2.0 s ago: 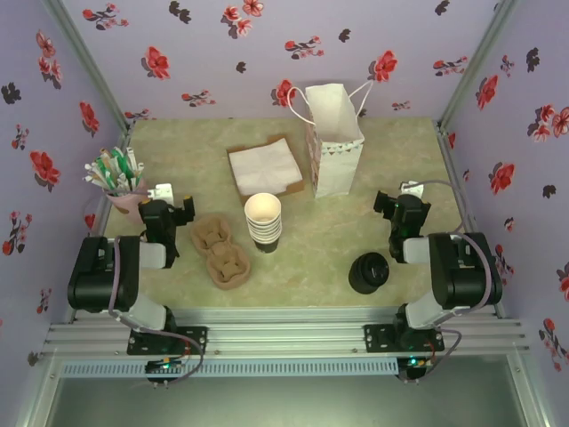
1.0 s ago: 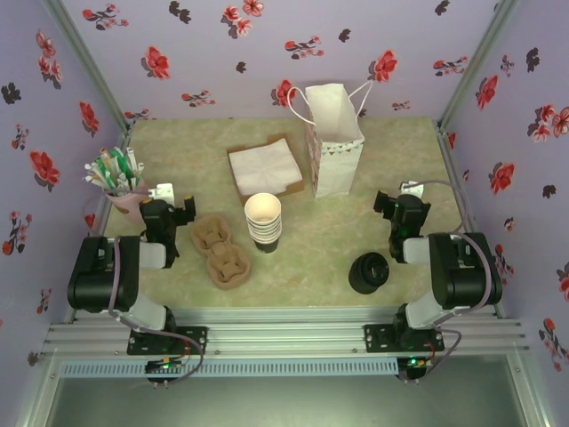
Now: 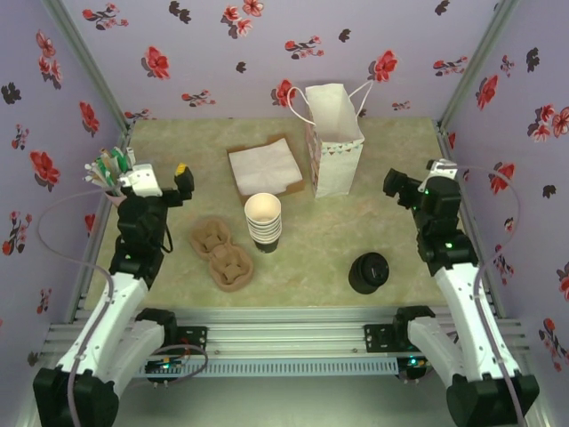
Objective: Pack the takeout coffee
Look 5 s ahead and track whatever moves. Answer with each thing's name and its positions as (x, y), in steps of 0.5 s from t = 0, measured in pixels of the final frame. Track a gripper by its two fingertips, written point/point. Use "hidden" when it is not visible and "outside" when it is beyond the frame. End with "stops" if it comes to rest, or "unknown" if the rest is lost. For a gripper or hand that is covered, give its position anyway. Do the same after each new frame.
black paper cup: (263, 213) (263, 213) (263, 213) (263, 213) (263, 213) (263, 213) (262, 213) (261, 213) (260, 212) (260, 210) (260, 198)
robot's left gripper: (143, 169)/(180, 164) (167, 187)/(194, 178) (210, 226)/(223, 213) (227, 227)/(231, 221) (235, 229)/(239, 222) (238, 227)/(241, 221) stops
robot's right gripper: (397, 172)/(430, 183) (386, 190)/(413, 203) (332, 190)/(351, 194) (283, 198)/(297, 195) (275, 201)/(286, 198) (273, 204)/(281, 201) (275, 204)/(279, 203) (277, 204)/(277, 204) (276, 203)/(276, 203) (277, 201)/(277, 201) (278, 188)/(278, 188)

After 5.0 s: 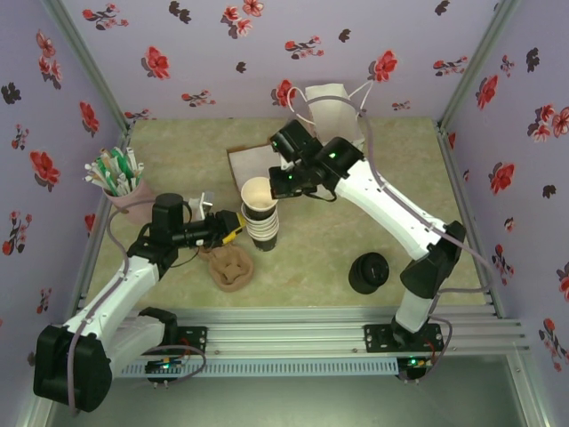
black paper cup: (260, 198) (289, 178) (294, 205) (299, 232) (300, 240) stops
robot's left gripper: (242, 228)/(246, 222) (236, 224)/(244, 214) (228, 218)/(248, 212) (239, 225)/(264, 224) (245, 223)/(272, 227) (240, 212)/(268, 218) (263, 208)/(292, 220) (307, 219)/(336, 236) (312, 224)/(341, 241) stops
robot's right gripper: (278, 189)/(278, 189) (309, 171)/(310, 171) (334, 216)/(335, 216) (320, 227)/(320, 227) (315, 233)/(320, 233) (316, 227)/(337, 228) (353, 227)/(387, 236) (392, 247)/(424, 263) (375, 246)/(408, 260) (370, 253)/(396, 269) (366, 260)/(390, 275)

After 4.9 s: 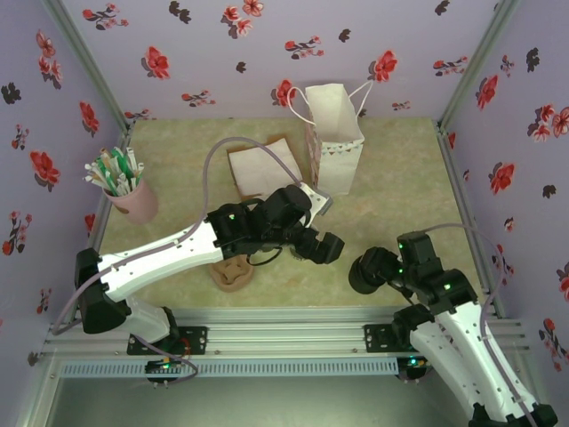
black plastic lid: (373, 269) (373, 269) (373, 269) (373, 269) (373, 269) (373, 267) (376, 263) (375, 250) (362, 238) (338, 226) (316, 225)
robot's left gripper: (311, 227)/(339, 244) (311, 227)/(339, 245) (311, 227)/(339, 245) (310, 227)/(339, 245) (310, 228)/(339, 245) (311, 228)/(339, 246) (304, 221)/(333, 239) (287, 194)/(316, 207) (263, 187)/(293, 195) (233, 211)/(262, 217) (223, 227)/(252, 231)
robot's right gripper: (367, 259)/(391, 275) (365, 260)/(387, 274) (365, 260)/(386, 273) (364, 260)/(386, 274) (366, 261)/(385, 273) (367, 260)/(386, 272) (369, 256)/(388, 269) (372, 241)/(391, 253) (358, 230)/(378, 241) (329, 219)/(352, 224) (304, 222)/(328, 222)

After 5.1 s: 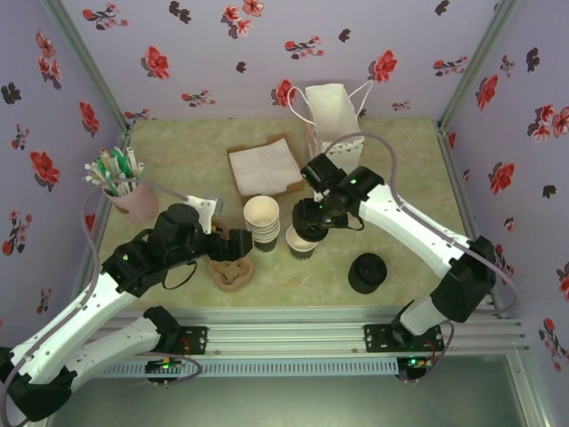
black plastic lid: (311, 226) (303, 232) stops
robot's right gripper: (301, 223)/(325, 223) (293, 231)/(317, 229) stops

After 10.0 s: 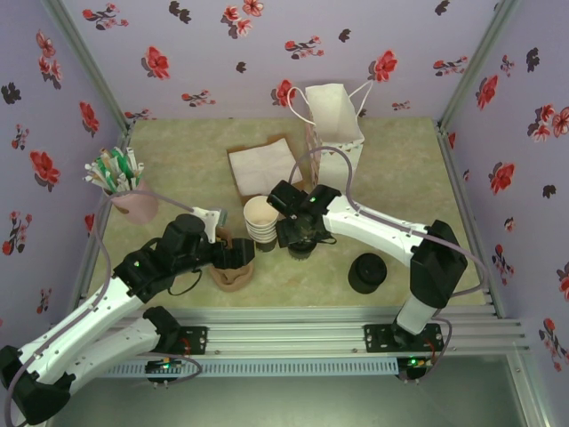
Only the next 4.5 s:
robot's left gripper: (227, 242)/(253, 244) (227, 242)/(253, 244) (227, 242)/(254, 245) (242, 241)/(259, 244) (283, 242)/(290, 245) (299, 236)/(305, 239) (291, 238)/(295, 239) stops
robot's right gripper: (288, 239)/(315, 234) (291, 242)/(319, 235) (288, 239)/(319, 232) (296, 236)/(322, 232) (327, 239)/(328, 239) (321, 243)/(321, 243) (316, 243)/(316, 243) stops

